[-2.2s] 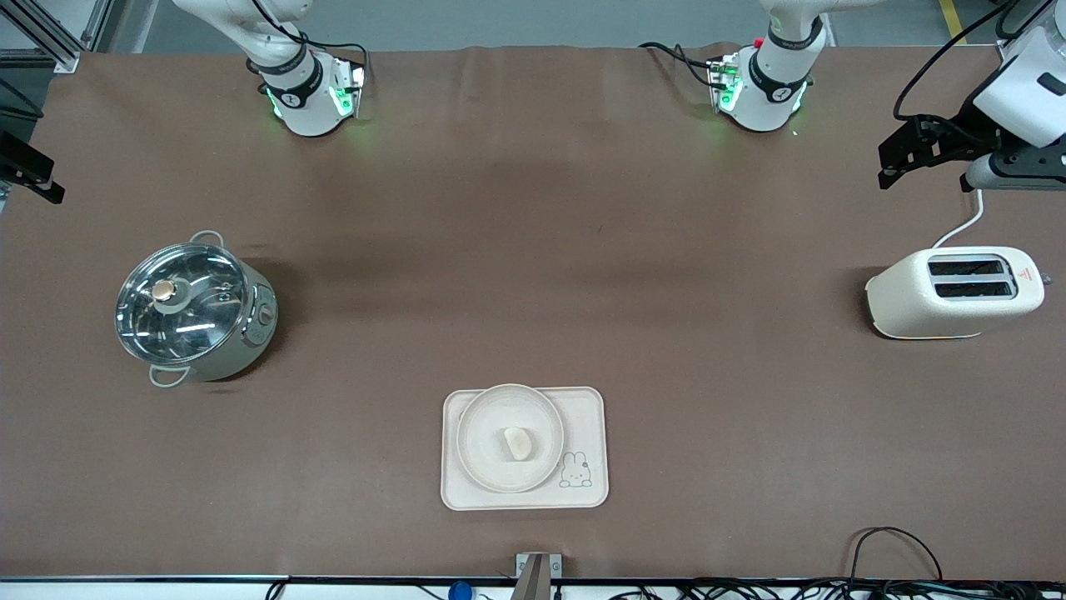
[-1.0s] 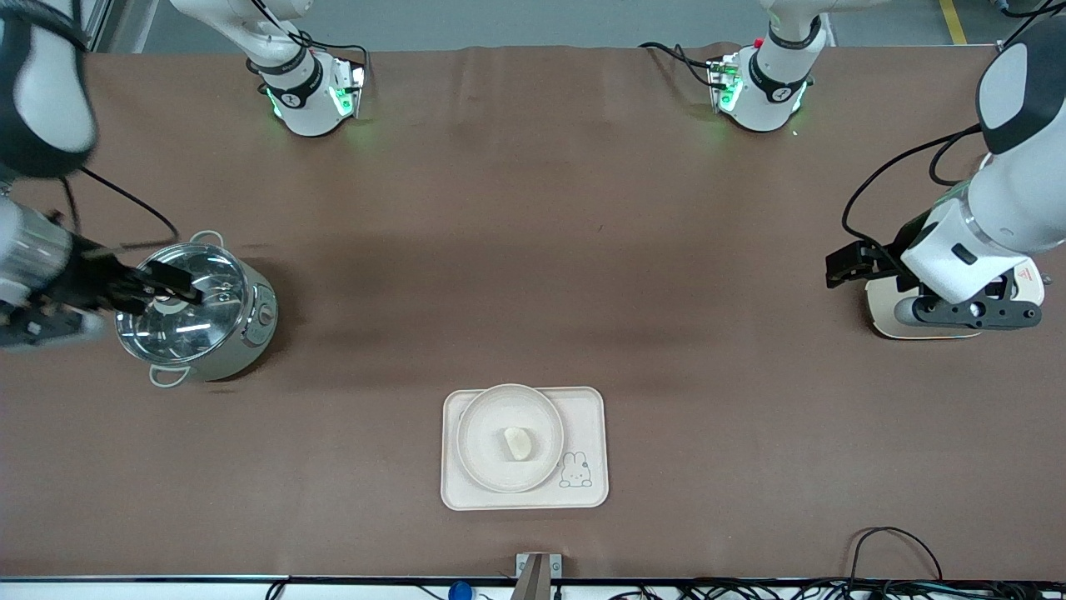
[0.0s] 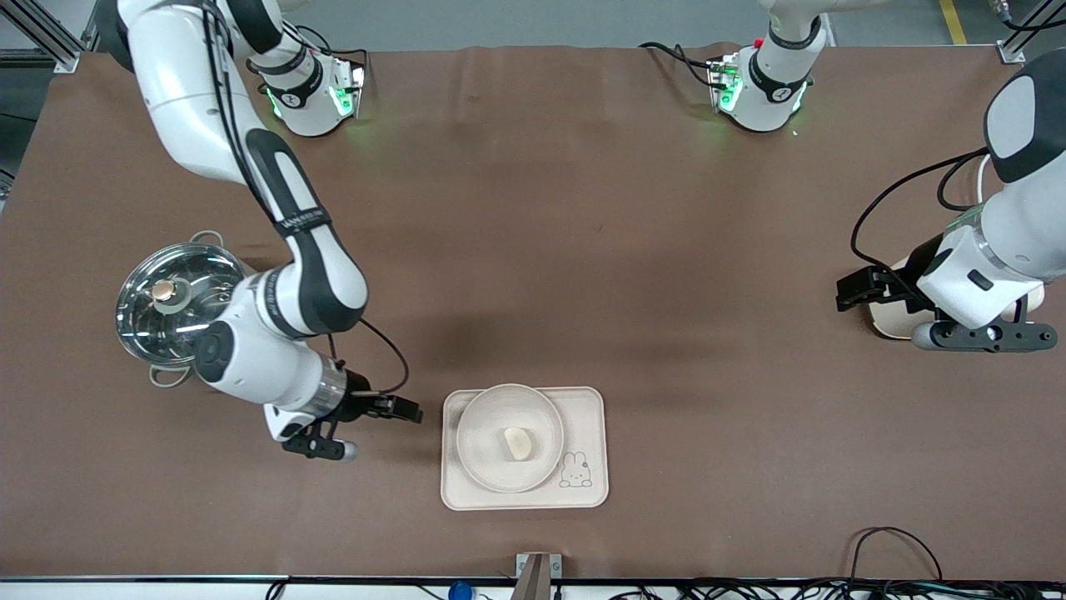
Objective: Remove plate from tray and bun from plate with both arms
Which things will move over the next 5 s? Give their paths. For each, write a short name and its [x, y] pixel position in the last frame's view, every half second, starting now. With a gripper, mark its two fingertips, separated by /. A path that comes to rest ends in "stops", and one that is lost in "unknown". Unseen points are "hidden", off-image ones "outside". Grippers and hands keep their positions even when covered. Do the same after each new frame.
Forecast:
round cream plate: [510, 438] [510, 438] [510, 438] [519, 428] [522, 408] [503, 351] [503, 332] [511, 333] stops
small pale bun: [518, 443] [518, 443] [518, 443] [528, 433] [532, 413] [512, 356] [513, 335] [521, 336] hidden hidden hidden
robot's left gripper: [841, 306]/[905, 307] [843, 306]/[908, 307] [843, 306]/[907, 308] [843, 306]/[907, 308] [842, 307]/[906, 308] [834, 306]/[897, 309] [812, 308]/[874, 307] [722, 317]/[778, 310] [583, 353]/[629, 339] [521, 349]/[555, 332] [512, 350]/[540, 333]
robot's right gripper: [379, 413]/[419, 418] [429, 431]/[466, 436] [461, 432]/[481, 434] [468, 441]/[473, 441] [479, 409]/[481, 409] [457, 354]/[459, 354] [459, 335]/[463, 334] [463, 325]/[490, 326] [376, 338]/[414, 337] [238, 330]/[289, 328] [115, 288]/[174, 284]

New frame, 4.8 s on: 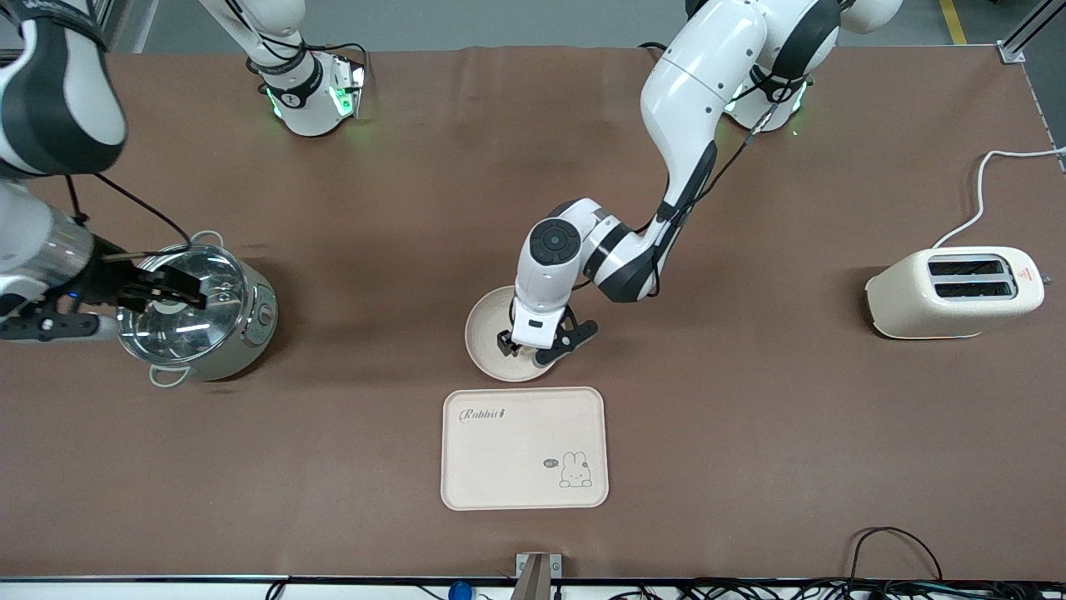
robot's left gripper: [512, 351]/[541, 334] [517, 346]/[535, 334] [538, 353]/[542, 350] [666, 398]/[670, 395] [751, 379]/[756, 374] [744, 375]/[761, 357] [742, 387]/[771, 355] [787, 383]/[829, 351] [906, 289]/[971, 275] [924, 193]/[999, 192] [914, 182]/[987, 185]
robot's right gripper: [146, 307]/[202, 304] [55, 229]/[126, 227] [35, 235]/[107, 236] [35, 232]/[106, 234] [31, 209]/[104, 210] [34, 213]/[107, 214] [36, 214]/[109, 215] [32, 196]/[104, 197] [15, 164]/[88, 166] [51, 169]/[123, 165] [59, 170]/[131, 165]

